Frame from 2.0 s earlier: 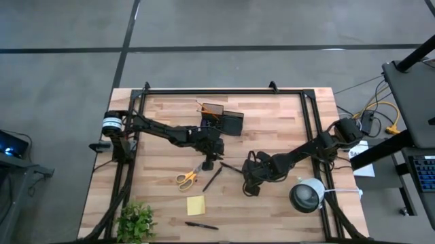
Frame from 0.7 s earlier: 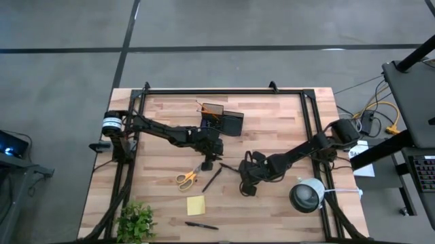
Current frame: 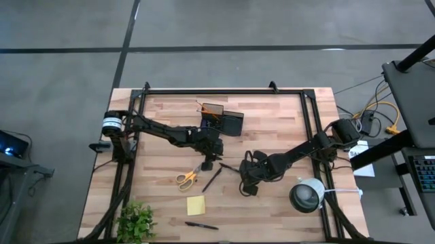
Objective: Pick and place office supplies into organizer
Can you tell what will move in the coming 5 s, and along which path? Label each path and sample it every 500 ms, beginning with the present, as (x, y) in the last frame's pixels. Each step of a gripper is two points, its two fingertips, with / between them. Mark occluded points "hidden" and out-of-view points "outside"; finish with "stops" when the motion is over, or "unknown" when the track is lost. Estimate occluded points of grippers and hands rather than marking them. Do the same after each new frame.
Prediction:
black pen: (232, 169) (231, 169) (230, 169) (230, 169) (230, 169) (230, 169) (230, 169) (230, 169) (230, 168) (225, 157) (210, 116)
robot's left gripper: (223, 155)/(222, 158) (223, 155)/(222, 158) (222, 160)/(221, 164) (222, 162)/(221, 165) (224, 162)/(223, 165) (223, 162)/(223, 165) (222, 163)/(222, 166) (223, 163)/(222, 166) (223, 165)/(222, 166) (220, 156)/(220, 156) (192, 101)/(191, 102)
robot's right gripper: (246, 175)/(247, 173) (245, 176)/(245, 175) (245, 176)/(246, 175) (246, 176)/(246, 175) (246, 176)/(246, 175) (245, 176)/(246, 175) (245, 176)/(246, 175) (245, 176)/(245, 175) (245, 176)/(246, 175) (250, 177)/(250, 176) (258, 163)/(258, 162)

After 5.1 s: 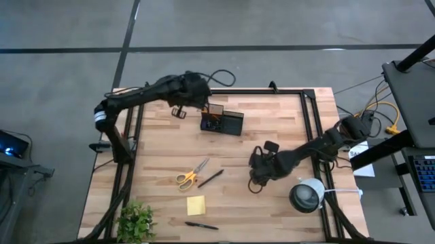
robot's left gripper: (188, 95)/(188, 95) (203, 102)/(202, 102) (201, 105)/(200, 113) (200, 166)/(200, 167) (199, 191)/(199, 191) (199, 189)/(199, 189) (201, 191)/(201, 191) (197, 188)/(198, 190) (198, 186)/(199, 188) (201, 186)/(201, 188) (204, 188)/(204, 188)
robot's right gripper: (258, 161)/(258, 160) (257, 159)/(257, 158) (249, 160)/(249, 159) (228, 155)/(228, 154) (228, 159)/(227, 158) (228, 159)/(228, 158) (228, 159)/(228, 158) (226, 158)/(225, 157) (227, 158)/(227, 157) (227, 158)/(227, 157) (232, 165)/(231, 164)

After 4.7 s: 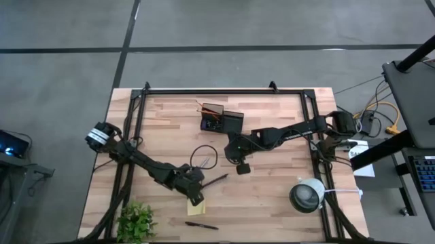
black pen: (214, 181) (217, 180) (219, 180) (220, 178) hidden hidden (220, 101) (213, 104) (208, 107) stops
robot's left gripper: (202, 187)/(202, 187) (204, 188)/(204, 188) (206, 187)/(206, 187) (208, 184)/(208, 184) (209, 176)/(209, 176) (192, 160)/(192, 160) (192, 159)/(192, 159) (190, 159)/(190, 159) (189, 160)/(189, 160) (186, 181)/(186, 181) (186, 184)/(186, 184)
robot's right gripper: (227, 158)/(227, 157) (235, 168)/(234, 167) (233, 174)/(231, 170) (231, 177)/(229, 171) (231, 167)/(230, 166) (232, 122)/(232, 120) (234, 101)/(233, 100) (225, 108)/(224, 106) (218, 114)/(214, 108) (211, 155)/(206, 146) (212, 163)/(208, 154)

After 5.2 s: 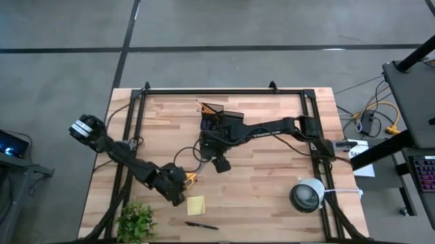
yellow-handled scissors: (190, 176) (190, 175) (188, 174) (188, 174) (193, 179) (194, 179) (194, 179) (196, 180) (189, 155) (187, 127) (194, 110)
robot's left gripper: (186, 186)/(187, 189) (180, 179)/(183, 184) (181, 179)/(183, 184) (181, 175)/(184, 180) (185, 179)/(187, 184) (186, 181)/(188, 187) (186, 182)/(187, 188) (185, 184)/(185, 187) (178, 160)/(178, 162) (175, 101)/(173, 103) (187, 102)/(186, 104)
robot's right gripper: (211, 163)/(208, 154) (214, 167)/(211, 158) (214, 163)/(211, 154) (213, 163)/(211, 154) (213, 163)/(211, 154) (213, 162)/(211, 153) (213, 161)/(211, 152) (217, 160)/(215, 151) (233, 143)/(236, 133) (253, 133)/(259, 125) (251, 132)/(256, 124)

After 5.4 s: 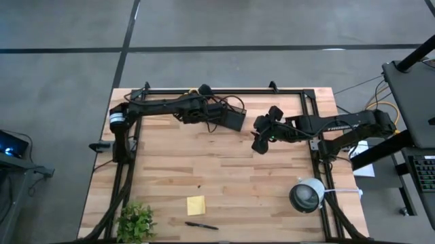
yellow-handled scissors: (199, 97) (201, 96) (205, 96) (208, 98) stops
yellow sticky note pad: (196, 205) (196, 205) (196, 205) (196, 205) (196, 205) (196, 205) (196, 205) (197, 206) (200, 206) (203, 207) (206, 206)
robot's left gripper: (191, 94)/(189, 96) (192, 88)/(190, 90) (201, 95)/(198, 97) (205, 92)/(201, 98) (197, 125)/(199, 133) (196, 194)/(197, 202) (194, 205)/(197, 212) (187, 199)/(188, 207) (191, 202)/(192, 210) (197, 203)/(198, 210) (203, 196)/(205, 203)
robot's right gripper: (251, 132)/(256, 123) (252, 133)/(256, 124) (253, 135)/(257, 126) (254, 136)/(257, 127) (254, 146)/(257, 137) (238, 152)/(240, 143) (231, 183)/(232, 176) (218, 206)/(214, 196) (209, 206)/(205, 197) (215, 205)/(209, 197) (213, 211)/(207, 204)

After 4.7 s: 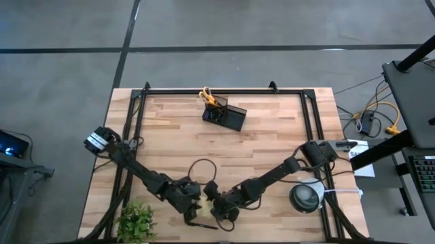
yellow sticky note pad: (205, 207) (207, 206) (207, 197) (224, 161) hidden hidden hidden hidden (237, 114) stops
robot's left gripper: (199, 199)/(201, 206) (203, 196)/(205, 203) (204, 197)/(206, 204) (188, 184)/(190, 192) (188, 182)/(191, 189) (191, 179)/(194, 185) (191, 177)/(195, 182) (191, 177)/(195, 183) (189, 205)/(188, 214) (188, 225)/(186, 235) (194, 217)/(194, 223)
robot's right gripper: (213, 208)/(207, 201) (213, 210)/(208, 204) (210, 201)/(209, 200) (223, 164)/(223, 164) (240, 123)/(240, 123) (238, 116)/(238, 116) (235, 113)/(235, 112) (241, 125)/(241, 117) (231, 191)/(227, 181) (225, 200)/(225, 189) (223, 202)/(223, 192)

